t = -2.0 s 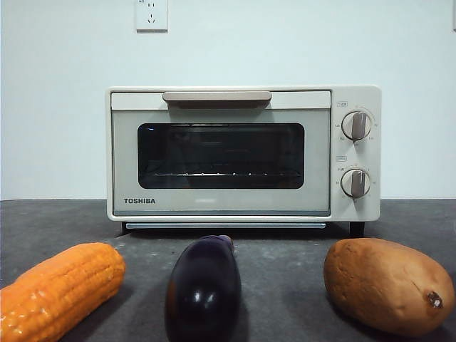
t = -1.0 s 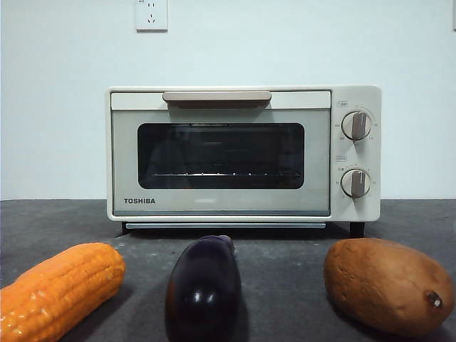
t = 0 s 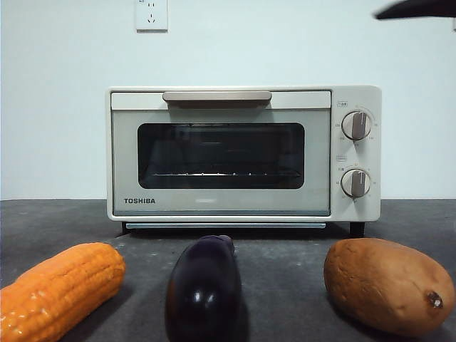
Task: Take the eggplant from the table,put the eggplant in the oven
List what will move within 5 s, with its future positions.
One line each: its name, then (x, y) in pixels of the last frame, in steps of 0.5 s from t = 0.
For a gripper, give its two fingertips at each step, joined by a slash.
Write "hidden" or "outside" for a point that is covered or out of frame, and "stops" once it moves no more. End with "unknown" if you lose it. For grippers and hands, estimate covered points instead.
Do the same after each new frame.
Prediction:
purple eggplant: (204, 289) (204, 289) (206, 290) (236, 262) (333, 73) hidden hidden hidden hidden (332, 26) (265, 129)
oven door with glass window: (221, 153) (221, 153) (221, 153) (221, 153) (221, 153) (221, 153) (220, 154) (218, 155) (214, 216) (212, 234) (212, 234)
left gripper: outside outside outside outside (45, 48)/(50, 43) (164, 57)/(168, 52) (207, 82)/(211, 78) (197, 79)/(203, 76) (161, 28)/(168, 23) (47, 79)/(54, 74) outside
right gripper: (374, 15)/(377, 19) (279, 82)/(302, 91) (188, 186)/(262, 207) (188, 260)/(248, 250) (258, 110)/(303, 89) outside outside outside outside (289, 37)/(306, 18) (237, 140)/(251, 125)

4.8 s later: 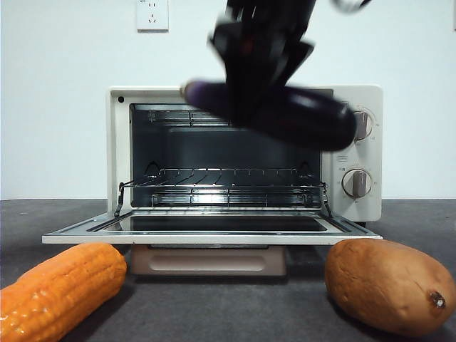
purple eggplant: (274, 114) (249, 155) (248, 159) (245, 163) (240, 165) (240, 165) (240, 165) (241, 162) (240, 156) stops
oven door with glass window: (212, 234) (212, 234) (212, 234) (212, 234) (212, 234) (212, 234) (212, 234) (213, 226) (216, 186) (220, 156) (221, 153)
left gripper: outside outside outside (8, 101)/(14, 95) (28, 158)/(35, 152) (35, 222)/(43, 216) (46, 258)/(54, 249) (63, 248)/(69, 239) (85, 195)/(89, 189) (107, 113)/(109, 108) outside
right gripper: (241, 127)/(256, 111) (229, 163)/(242, 148) (222, 168)/(238, 152) (222, 146)/(236, 132) (229, 109)/(237, 98) outside outside outside outside outside (421, 53)/(427, 61)

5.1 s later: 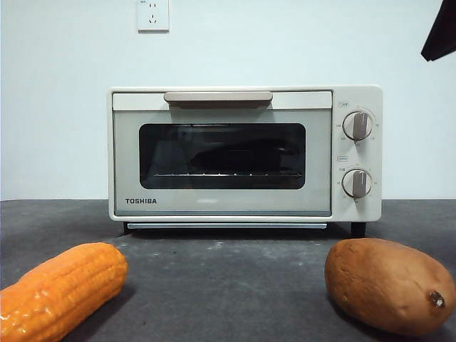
right gripper: (421, 53)/(427, 61) (453, 103)/(455, 109) outside outside outside outside outside outside outside outside outside

